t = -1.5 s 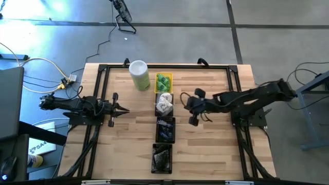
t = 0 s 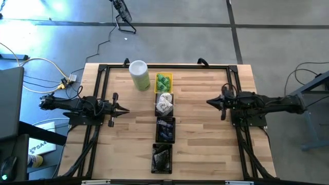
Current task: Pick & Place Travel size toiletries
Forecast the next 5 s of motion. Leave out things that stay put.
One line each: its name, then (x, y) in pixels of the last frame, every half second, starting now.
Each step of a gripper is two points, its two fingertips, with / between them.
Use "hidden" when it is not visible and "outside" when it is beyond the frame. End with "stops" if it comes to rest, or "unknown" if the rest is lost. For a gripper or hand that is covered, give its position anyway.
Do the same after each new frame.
robot's right gripper: (206, 102)/(206, 102) (211, 101)/(211, 101) (213, 100)/(213, 100) (207, 103)/(207, 103) (207, 110)/(207, 110) stops

